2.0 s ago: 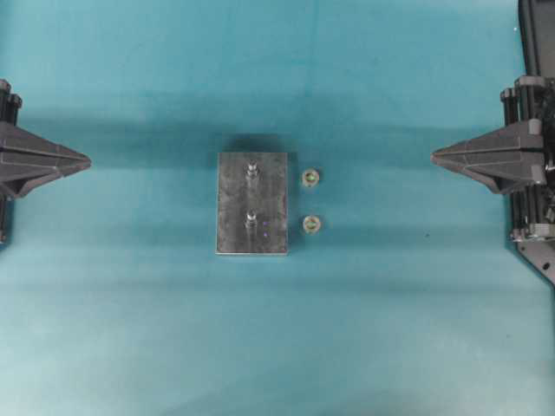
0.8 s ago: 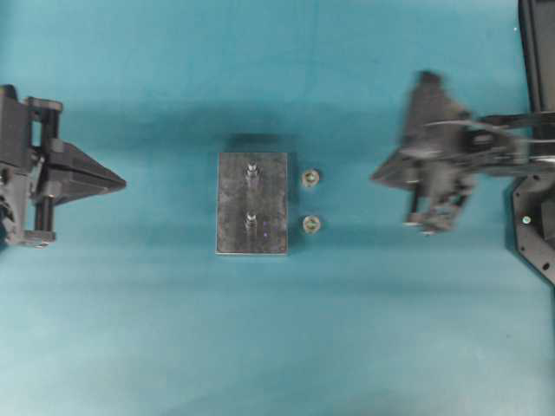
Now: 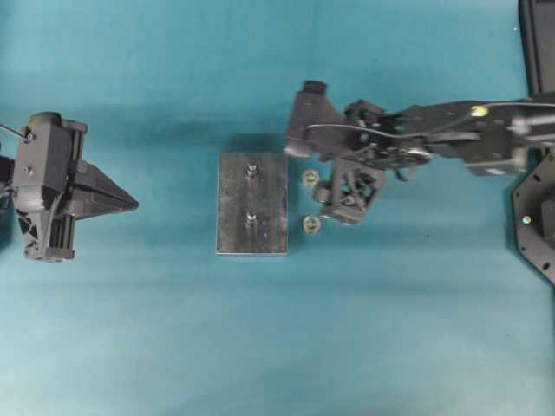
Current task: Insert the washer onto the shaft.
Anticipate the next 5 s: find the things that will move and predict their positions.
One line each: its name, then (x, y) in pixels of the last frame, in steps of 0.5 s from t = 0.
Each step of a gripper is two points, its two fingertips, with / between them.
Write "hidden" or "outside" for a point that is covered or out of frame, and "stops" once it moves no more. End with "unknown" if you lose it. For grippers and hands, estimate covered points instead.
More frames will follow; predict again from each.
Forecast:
right gripper: (314, 188)/(313, 197) (304, 177)/(301, 193) (305, 175)/(303, 191) (304, 174)/(302, 188) (302, 171)/(301, 184) (284, 165)/(282, 177) (253, 167)/(252, 180) (246, 168)/(245, 180) (248, 166)/(247, 178) stops

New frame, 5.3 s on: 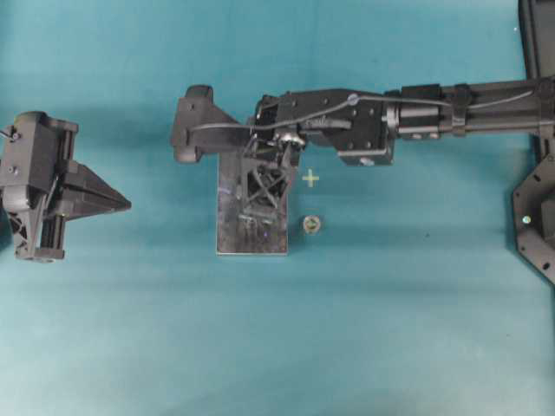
right gripper: (248, 164)/(245, 185) (273, 182)/(270, 203) (298, 200)/(294, 221) (317, 215)/(314, 235) (316, 217)/(313, 237) (315, 218)/(311, 239) (311, 218)/(309, 234) (304, 214)/(302, 227) (289, 213)/(288, 225) (272, 213)/(271, 225) (255, 214)/(254, 226)

